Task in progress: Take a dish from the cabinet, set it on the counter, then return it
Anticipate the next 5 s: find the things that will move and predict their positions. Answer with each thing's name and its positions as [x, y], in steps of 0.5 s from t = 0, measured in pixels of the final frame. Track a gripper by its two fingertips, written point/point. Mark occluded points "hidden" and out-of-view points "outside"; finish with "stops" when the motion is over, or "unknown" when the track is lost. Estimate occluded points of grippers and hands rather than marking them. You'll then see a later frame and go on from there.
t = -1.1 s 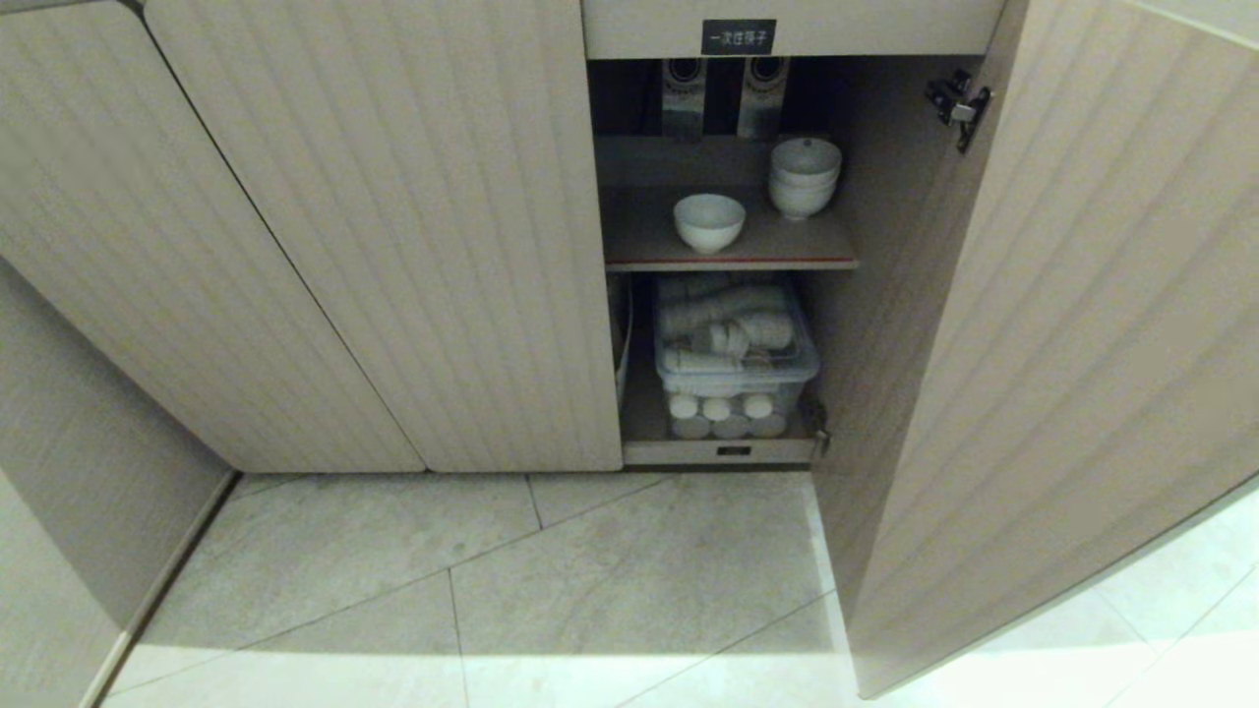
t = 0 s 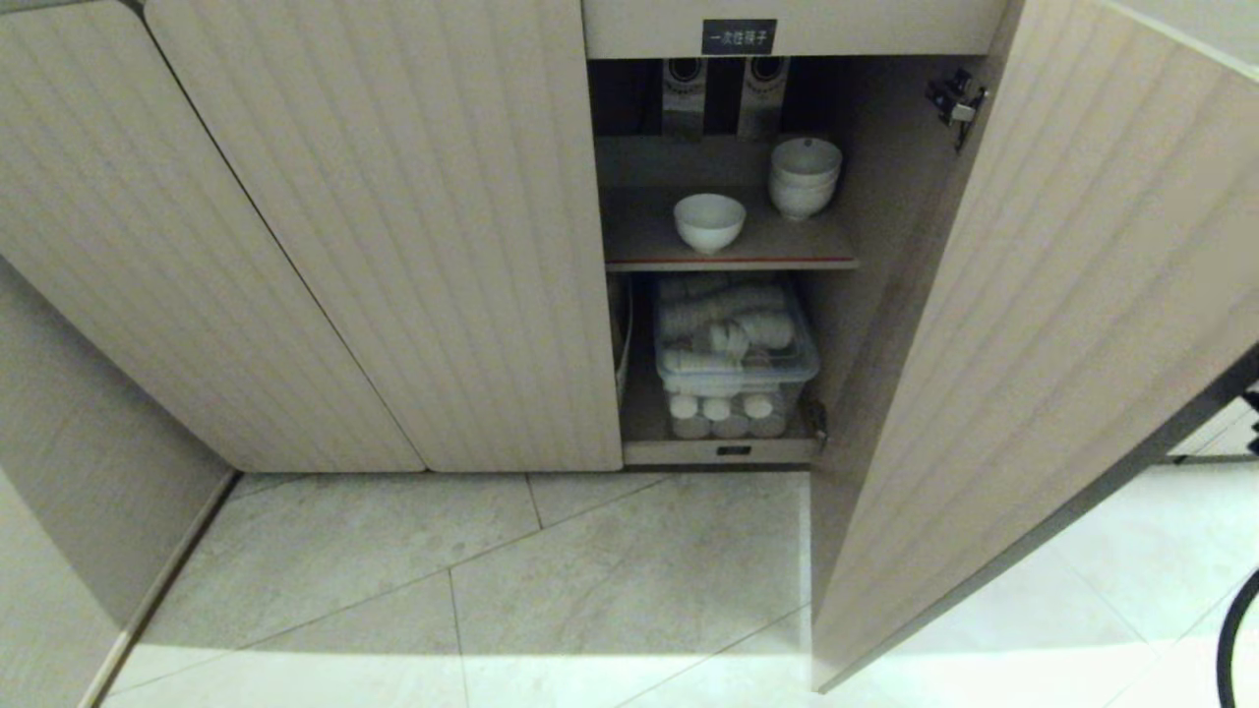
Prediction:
ribbed beige cabinet door: [1021, 311] [972, 303] [923, 293] [864, 262] [806, 231] [774, 211] [771, 204] stops
robot's right gripper: [1145, 306]/[1147, 306] [1053, 277]/[1055, 278] [945, 227]/[947, 228] [842, 211]/[845, 212] [800, 190]/[802, 191] [786, 166]/[788, 166] [786, 189]/[788, 189] [791, 192]/[793, 192] [836, 173]/[838, 173] [923, 158]/[926, 158] [1100, 235]/[1103, 235]

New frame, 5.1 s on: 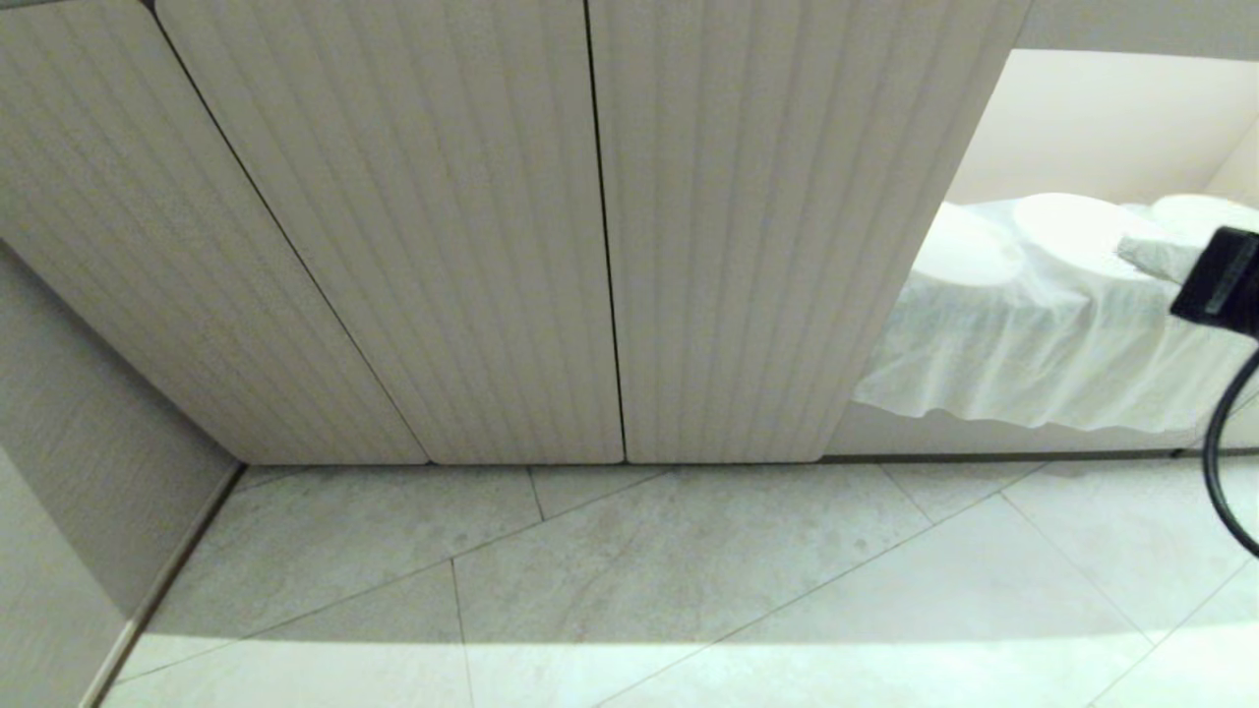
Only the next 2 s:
robot's right gripper: [1124, 247]/[1127, 248] [1229, 379]/[1233, 379] outside outside outside

